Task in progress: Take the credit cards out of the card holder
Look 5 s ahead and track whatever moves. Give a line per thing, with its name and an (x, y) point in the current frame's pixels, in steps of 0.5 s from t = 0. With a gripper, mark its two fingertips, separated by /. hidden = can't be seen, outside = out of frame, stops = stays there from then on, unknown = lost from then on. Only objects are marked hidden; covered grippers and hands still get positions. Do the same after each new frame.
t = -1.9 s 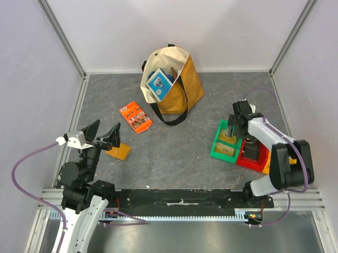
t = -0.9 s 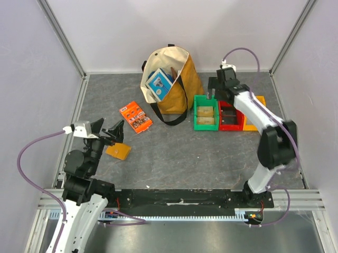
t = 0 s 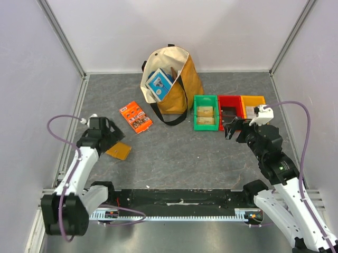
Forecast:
orange card holder: (118, 151) (125, 151) (148, 150) (154, 149) (155, 149) (164, 153) (171, 156) (172, 159) stops
robot's left gripper: (109, 147)/(122, 136) (109, 147)/(120, 135) (140, 156)/(150, 148) (145, 149)/(158, 144) (140, 149)/(150, 148) (154, 154)/(159, 153) (164, 157)/(164, 157) (165, 161)/(165, 161) (166, 162)/(166, 162) (165, 161)/(165, 161) (161, 161)/(164, 160)
robot's right gripper: (225, 124)/(242, 124) (223, 127)/(240, 126) (222, 127)/(239, 126) (221, 127)/(238, 126) (217, 129)/(234, 127) (206, 135)/(221, 131) (192, 154)/(205, 150) (176, 154)/(185, 150) (174, 159)/(180, 156) (176, 156)/(177, 156) (187, 156)/(187, 156)

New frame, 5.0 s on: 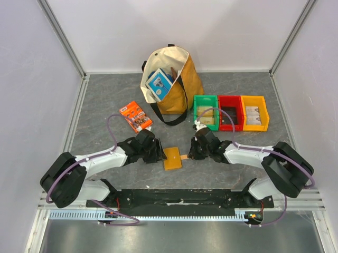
orange card holder: (172, 158) (170, 159) (170, 160) (167, 158) (166, 157) (166, 157) (167, 158) (166, 157) (165, 156) (163, 156) (162, 157)
robot's left gripper: (157, 160)/(166, 158) (167, 157)/(182, 159) (165, 158)/(180, 163) (166, 156)/(172, 158) (161, 156)/(171, 158) (153, 156)/(164, 157) (159, 155)/(174, 157) (163, 154)/(178, 158) (166, 155)/(170, 156) (158, 149)/(158, 149) (148, 156)/(148, 156)
robot's right gripper: (188, 156)/(188, 156) (187, 156)/(187, 156) (188, 156)/(188, 156) (188, 157)/(188, 157) (184, 156)/(190, 155) (173, 155)/(182, 153) (181, 157)/(181, 157) (180, 157)/(180, 157) (180, 158)/(180, 158) stops

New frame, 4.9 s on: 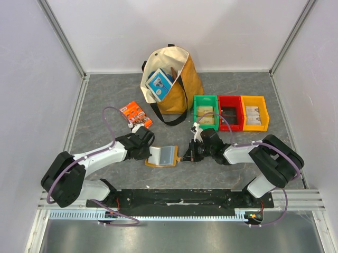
orange card holder: (162, 157) (162, 157) (171, 158) (169, 158) stops
black credit card: (167, 156) (168, 157) hidden hidden hidden (174, 157) stops
robot's left gripper: (147, 156)/(147, 156) (144, 156)/(150, 155) (158, 145)/(166, 145) (171, 151)/(182, 153) (152, 159)/(160, 159) (157, 159)/(161, 159) (158, 158)/(161, 158) (156, 157)/(160, 157) (163, 141)/(168, 140) (156, 160)/(156, 160) (156, 161)/(156, 161)
robot's right gripper: (182, 159)/(182, 159) (185, 158)/(185, 158) (188, 157)/(188, 157) (190, 156)/(190, 156) (190, 156)/(190, 156) (192, 157)/(195, 156) (183, 148)/(188, 147) (177, 156)/(178, 156) (175, 156)/(177, 156) (174, 157)/(176, 157) (162, 156)/(164, 155)

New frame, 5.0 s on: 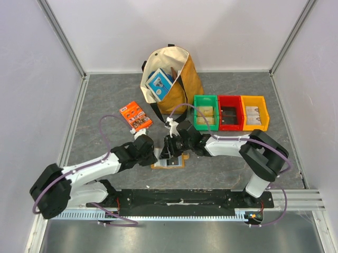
black credit card: (173, 158) (173, 158) (174, 158) (174, 158) (172, 157) (170, 157) (169, 157) (167, 158) stops
robot's left gripper: (155, 160)/(156, 160) (150, 151)/(153, 150) (154, 150)/(157, 149) (165, 151)/(168, 150) (165, 157)/(168, 155) (166, 157)/(169, 156) (165, 159)/(166, 159) (164, 159)/(164, 159) (162, 160)/(162, 160) stops
robot's right gripper: (160, 157)/(163, 156) (158, 160)/(163, 158) (159, 154)/(166, 150) (174, 154)/(177, 153) (173, 154)/(175, 154) (173, 154)/(174, 154) (173, 154)/(173, 154) (173, 153)/(173, 153) (174, 153)/(174, 153) (177, 153)/(177, 153) (171, 155)/(172, 154)

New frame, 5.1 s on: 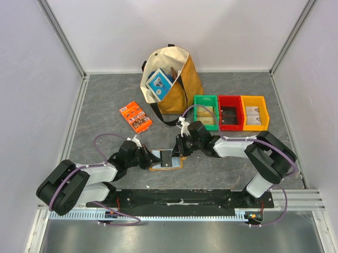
black credit card: (166, 159) (166, 159) (165, 159) (162, 158) (156, 157) (155, 155) (162, 146) (167, 147) (169, 148) (183, 128) (207, 119)
robot's left gripper: (162, 160)/(162, 160) (162, 160)/(162, 160) (161, 161)/(161, 161) (158, 160)/(158, 160) (152, 159)/(152, 159) (151, 157)/(151, 157) (157, 147)/(157, 147) (162, 148)/(162, 148) (162, 151)/(162, 151) (154, 139)/(162, 143) (152, 146)/(159, 145)
robot's right gripper: (171, 155)/(171, 155) (172, 157)/(172, 157) (173, 157)/(173, 157) (173, 156)/(173, 156) (178, 156)/(178, 156) (176, 150)/(182, 146) (173, 148)/(178, 138) (173, 151)/(174, 143) (175, 148)/(175, 148) (194, 125)/(194, 125) (233, 106)/(233, 106)

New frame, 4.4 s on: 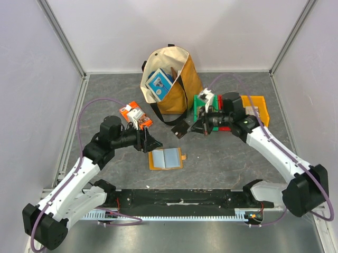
black credit card: (181, 129) (204, 121) (227, 112) (228, 114) stops
robot's left gripper: (155, 140)/(162, 144) (153, 145)/(160, 145) (153, 150)/(158, 149) (154, 152)/(159, 151) (154, 154)/(159, 153) (154, 155)/(157, 155) (152, 161)/(155, 160) (153, 160)/(156, 160) (152, 161)/(156, 160) (154, 162)/(155, 161) (155, 163)/(155, 163)
robot's right gripper: (188, 130)/(188, 130) (230, 107)/(230, 107) (231, 112)/(231, 112) (230, 116)/(230, 116) (227, 110)/(238, 112) (185, 141)/(193, 137) (171, 159)/(179, 154) (168, 157)/(178, 152) stops

